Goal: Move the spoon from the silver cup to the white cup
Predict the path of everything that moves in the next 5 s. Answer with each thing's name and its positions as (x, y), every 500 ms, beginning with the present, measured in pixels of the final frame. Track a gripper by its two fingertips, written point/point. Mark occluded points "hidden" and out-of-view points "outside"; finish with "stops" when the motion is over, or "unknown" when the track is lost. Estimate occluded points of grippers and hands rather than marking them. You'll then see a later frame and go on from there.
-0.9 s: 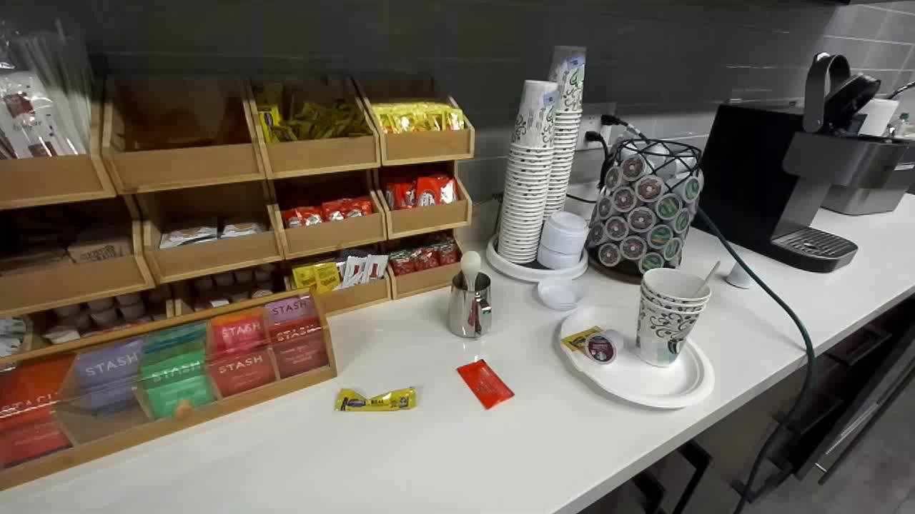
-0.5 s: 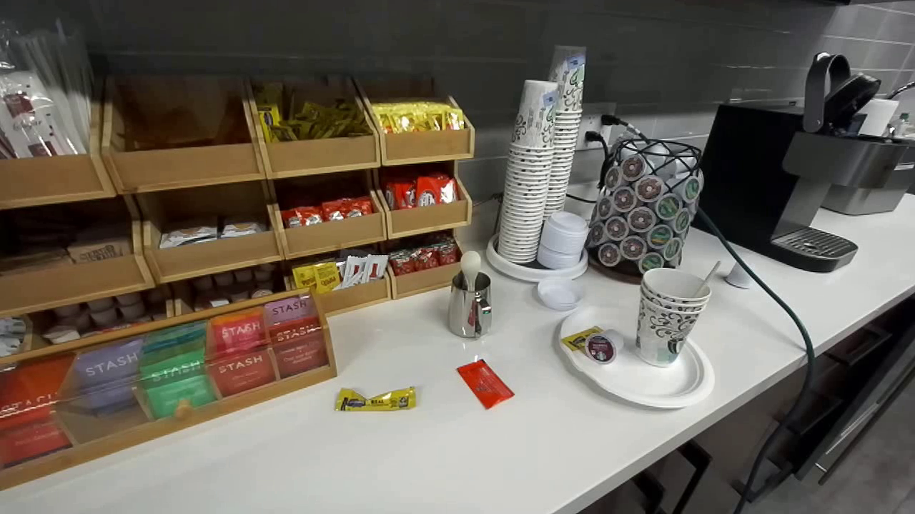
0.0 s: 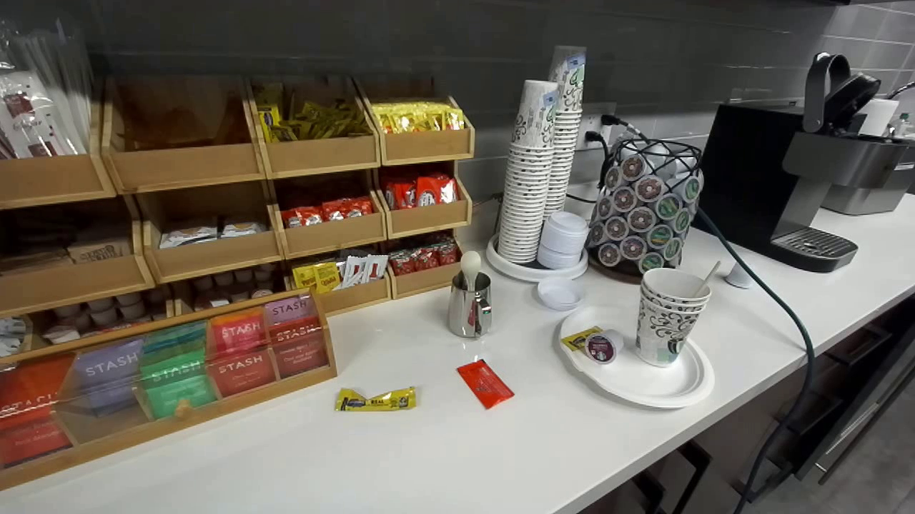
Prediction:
gripper: outside outside outside outside outside outside outside/(883, 118) (796, 159)/(753, 147) (748, 180)/(709, 178) (649, 155)/(604, 146) (536, 228)/(492, 228)

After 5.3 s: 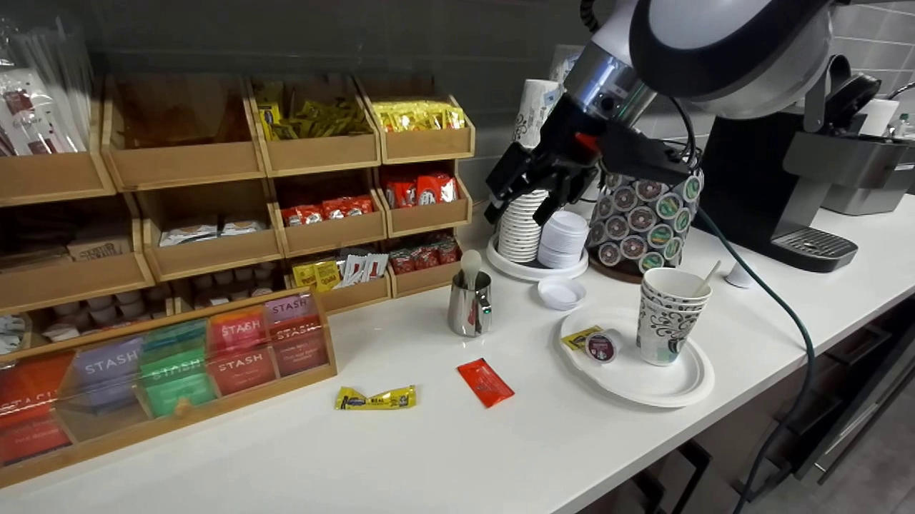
white plastic spoon: (470, 290) (470, 290) (470, 290) (470, 290) (470, 288) (478, 261) (485, 234) (538, 207) (629, 218) (693, 231) (678, 251)
gripper: (535, 223)/(491, 222) (531, 230)/(489, 229) (507, 253)/(471, 245) (494, 260)/(460, 249) (468, 268)/(451, 263) (468, 259)/(465, 258) (477, 203)/(475, 202) (532, 177)/(530, 175) (642, 169)/(640, 167) (696, 199)/(693, 198) (690, 202)/(679, 198)

